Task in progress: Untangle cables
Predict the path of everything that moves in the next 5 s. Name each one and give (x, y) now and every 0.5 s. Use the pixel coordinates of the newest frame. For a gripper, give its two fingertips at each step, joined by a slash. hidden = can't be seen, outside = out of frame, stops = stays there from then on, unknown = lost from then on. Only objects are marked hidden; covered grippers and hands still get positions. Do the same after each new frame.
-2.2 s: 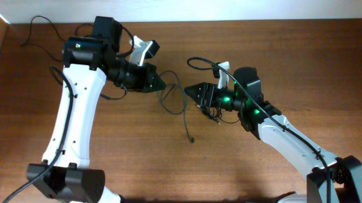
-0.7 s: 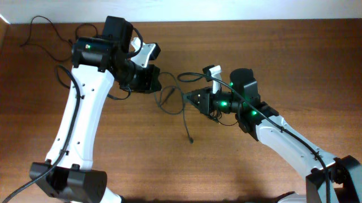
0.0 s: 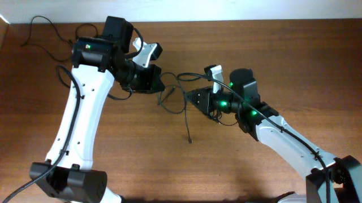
thick black USB cable: (174, 100) (174, 101) (177, 103) (180, 104) (179, 104) (169, 91) (145, 89) (152, 92) (190, 99) (160, 100) (176, 99)
robot's left gripper: (163, 88)/(163, 88) (162, 88)/(162, 88) (125, 83)/(125, 83) (156, 89)/(156, 89) (163, 91)/(163, 91) (124, 82)/(124, 82) (86, 88)/(86, 88) (143, 80)/(143, 80) (178, 84)/(178, 84) (134, 83)/(134, 83) (167, 82)/(167, 82)
robot's right gripper: (185, 95)/(188, 94) (188, 95)/(188, 95) (198, 96)/(198, 96) (184, 93)/(196, 93) (190, 95)/(190, 95) (180, 80)/(180, 80) (220, 76)/(220, 76) (205, 82)/(213, 87) (188, 95)/(196, 94) (194, 95)/(194, 95) (188, 97)/(196, 96)

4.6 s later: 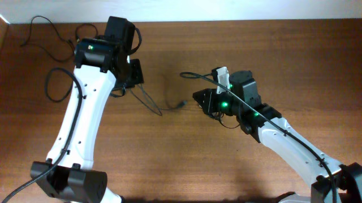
thick black USB cable: (154, 100) (181, 99) (184, 99) (171, 100) (164, 98) (157, 96) (154, 94) (152, 96) (152, 95) (134, 85) (101, 79)
thin black cable: (211, 111) (218, 112) (219, 113) (219, 113) (219, 113) (219, 113) (219, 113) hidden hidden hidden hidden
robot's left gripper: (129, 82)/(129, 82) (169, 83)/(169, 83) (173, 83)/(173, 83) (136, 81)/(136, 81) (126, 81)/(126, 81) (105, 82)/(105, 82) (98, 82)/(98, 82) (91, 81)/(91, 81) (94, 82)/(94, 82) (91, 73)/(91, 73) (32, 57)/(32, 57)
robot's right gripper: (194, 95)/(196, 95) (188, 98)/(196, 98) (187, 99)/(190, 98) (186, 100)/(188, 99) (188, 98)/(188, 98) (198, 96)/(199, 96) (197, 95)/(197, 95) (183, 99)/(183, 99) (201, 102)/(201, 103) (178, 94)/(199, 99) (177, 98)/(198, 99)

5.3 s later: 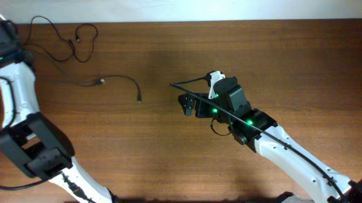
thick black USB cable: (78, 79) (67, 85) (68, 85) (66, 84) (63, 83) (59, 82) stops
robot's left gripper: (1, 66)/(2, 65) outside/(14, 76) (19, 82)/(37, 69) (30, 70)/(31, 69) (2, 91)/(23, 79) outside (91, 69)/(109, 56) (158, 92)/(181, 92) (165, 97)/(189, 98) (152, 93)/(176, 92) (143, 96)/(167, 92)
robot's right gripper: (180, 98)/(202, 98) (179, 97)/(202, 98) (180, 99)/(203, 100) (181, 98)/(204, 99) (182, 97)/(205, 98) (183, 99)/(206, 100) (196, 98)/(219, 102) (225, 98)/(247, 108) (228, 106)/(251, 117) (230, 114)/(251, 121) (212, 112)/(223, 113)

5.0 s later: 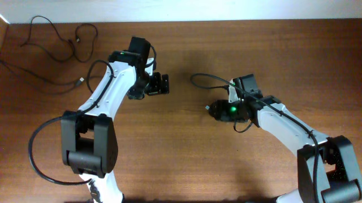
thin black cable: (218, 111) (218, 119) (201, 101) (199, 97) (198, 98) (197, 99) (198, 97) (203, 98) (209, 100) (202, 101) (194, 101)
robot's left gripper: (143, 95)/(168, 91) (143, 98)/(167, 94) (178, 102)/(191, 96) (190, 104)/(190, 103) (176, 110)/(192, 105) (164, 99)/(175, 91) (185, 110)/(194, 103) (179, 111)/(191, 106) (190, 107)/(205, 109) (175, 100)/(176, 100) (169, 100)/(180, 92)
robot's right gripper: (212, 113)/(225, 114) (217, 116)/(218, 116) (207, 97)/(207, 97) (204, 91)/(204, 91) (205, 90)/(206, 90) (201, 94)/(201, 94) (201, 90)/(201, 90) (208, 89)/(208, 89) (208, 91)/(208, 91) (198, 98)/(198, 98) (189, 97)/(189, 97)

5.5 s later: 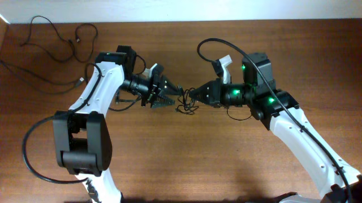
thin black cable: (187, 102) (186, 103) (185, 106) (183, 109) (177, 112) (174, 110) (181, 101) (169, 101) (166, 100) (175, 98) (176, 98)
robot's left gripper: (175, 102)/(181, 93) (181, 98)/(181, 98) (158, 103)/(158, 103) (178, 94)/(178, 94) (155, 102)/(155, 102) (170, 83)/(170, 83) (187, 79)/(187, 79) (151, 72)/(151, 72) (167, 77)/(167, 77) (178, 76)/(178, 76) (172, 70)/(172, 70)
robot's right gripper: (190, 95)/(190, 95) (187, 96)/(187, 96) (204, 107)/(212, 109) (195, 111)/(206, 113) (213, 113)/(213, 113) (205, 110)/(207, 111) (190, 100)/(193, 101) (213, 103)/(213, 103) (178, 100)/(179, 101) (176, 99)/(178, 100) (197, 109)/(197, 109)

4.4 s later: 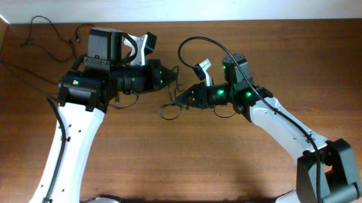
thin black cable: (174, 99) (183, 96) (149, 107) (146, 102) (185, 96) (173, 96) (163, 96) (159, 95) (161, 89) (164, 80) (176, 80)
robot's left gripper: (175, 75)/(175, 75) (179, 73)/(179, 73) (133, 80)/(133, 80) (165, 79)/(165, 79) (180, 73)/(180, 73) (157, 66)/(157, 66) (124, 85)/(124, 85) (108, 88)/(108, 88) (100, 89)/(100, 89) (98, 87)/(98, 87) (117, 81)/(117, 81)
robot's right gripper: (176, 100)/(178, 101) (182, 109)/(182, 109) (230, 107)/(230, 108) (190, 100)/(200, 103) (179, 109)/(198, 111) (193, 110)/(208, 113) (198, 110)/(213, 115) (197, 103)/(203, 104) (208, 99)/(226, 103) (203, 79)/(222, 85) (213, 64)/(231, 74)

